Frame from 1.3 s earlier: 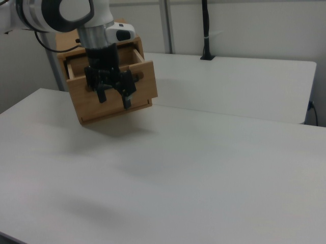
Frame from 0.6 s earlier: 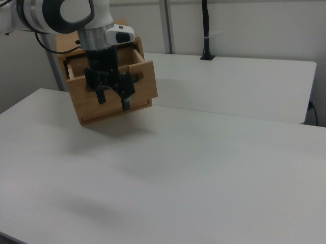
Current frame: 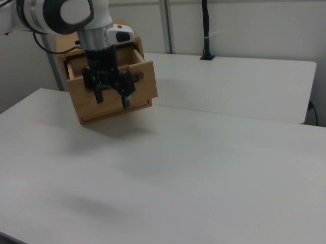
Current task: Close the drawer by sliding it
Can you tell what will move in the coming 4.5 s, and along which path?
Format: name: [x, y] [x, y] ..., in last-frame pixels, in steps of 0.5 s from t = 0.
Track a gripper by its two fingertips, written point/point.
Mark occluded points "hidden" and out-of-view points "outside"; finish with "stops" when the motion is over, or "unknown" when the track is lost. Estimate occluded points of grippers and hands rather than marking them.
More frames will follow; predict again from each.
wooden drawer with dark handle: [109, 80] [109, 80] [109, 80] [108, 78] [107, 75] [105, 70] [104, 65] stops
gripper: [127, 107]/[102, 103] [125, 107]/[105, 108] [117, 103]/[113, 103] [121, 95]/[121, 95] [122, 86]/[122, 86] [111, 77]/[111, 77] [107, 79]/[107, 79] [103, 76]/[103, 76] [107, 67]/[106, 67] [112, 90]/[98, 88]

